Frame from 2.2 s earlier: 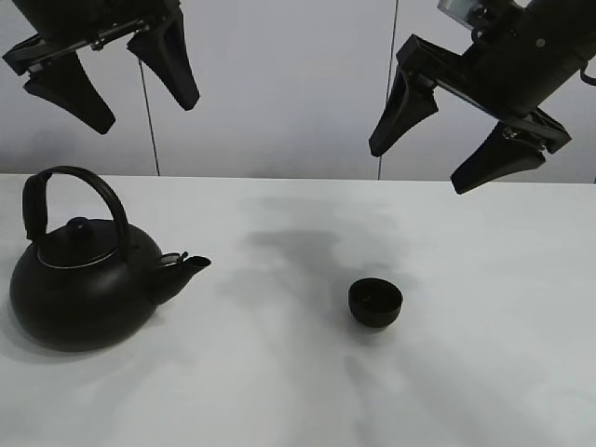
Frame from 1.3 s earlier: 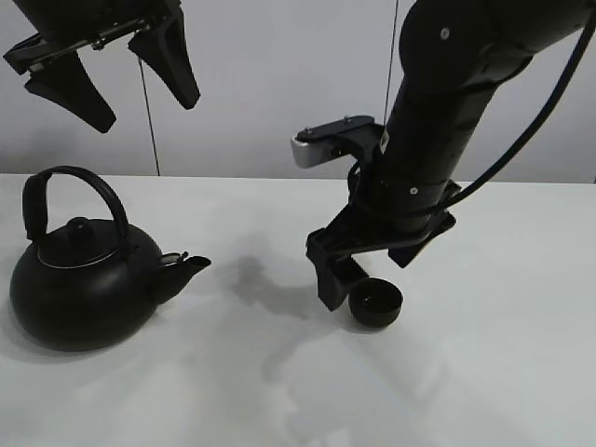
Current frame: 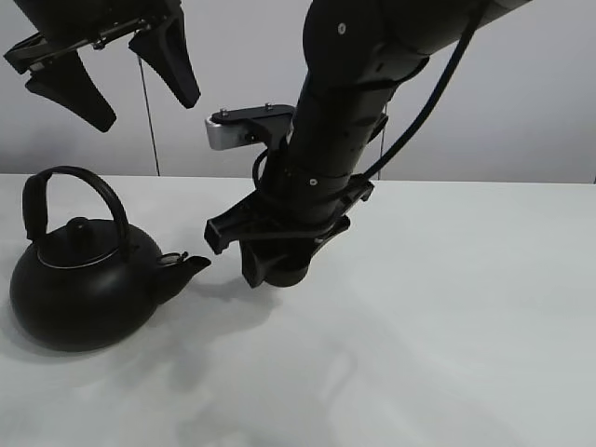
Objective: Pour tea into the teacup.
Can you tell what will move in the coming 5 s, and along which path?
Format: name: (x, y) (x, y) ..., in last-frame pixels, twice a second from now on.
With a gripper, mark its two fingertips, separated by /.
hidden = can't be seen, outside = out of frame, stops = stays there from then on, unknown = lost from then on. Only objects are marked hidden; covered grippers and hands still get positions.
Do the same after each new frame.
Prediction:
small black teacup: (283, 263) (275, 303) (272, 321) stops
left gripper: (109, 127)/(194, 103) (109, 127)/(194, 103) (109, 127)/(194, 103) (109, 127)/(194, 103) (109, 127)/(194, 103) (110, 127)/(194, 103) (109, 126)/(193, 103) (109, 126)/(193, 102) (109, 126)/(193, 102) (99, 155)/(158, 135) (84, 198)/(108, 183)
right gripper: (253, 285)/(302, 255) (245, 314)/(306, 279) (242, 311)/(319, 274) (488, 229)/(564, 216) outside outside outside outside outside outside outside

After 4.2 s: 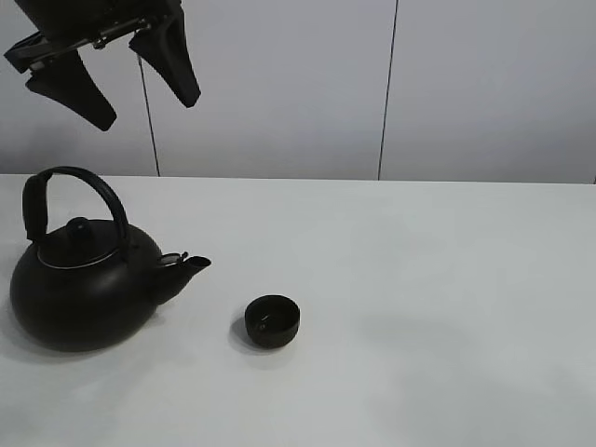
black teapot with arched handle: (92, 274) (92, 274) (92, 274) (92, 274) (92, 274) (92, 274) (90, 270) (126, 254) (158, 240) (158, 238) (156, 244)
left gripper: (109, 126)/(193, 102) (94, 169)/(142, 150) (79, 212)/(92, 198) (63, 242)/(53, 230) (42, 224)/(64, 198) (65, 235)/(73, 206) (62, 243)/(60, 207) (97, 228)/(97, 190) (129, 214)/(134, 175) (130, 212)/(135, 174) (131, 223)/(139, 176)

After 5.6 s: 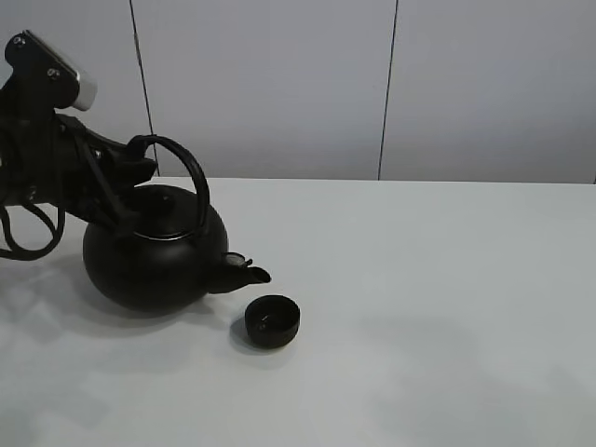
black teapot with arched handle: (162, 237) (158, 242) (157, 242) (155, 231) (139, 205) (95, 251) (82, 274) (83, 279) stops
left gripper: (138, 224)/(155, 169) (135, 232)/(155, 173) (134, 234)/(155, 173) (130, 217)/(144, 165) (109, 174)/(107, 146) (68, 215)/(63, 189) (55, 239)/(50, 210) (50, 223)/(72, 196) (29, 231)/(64, 204) (0, 227)/(25, 199) outside

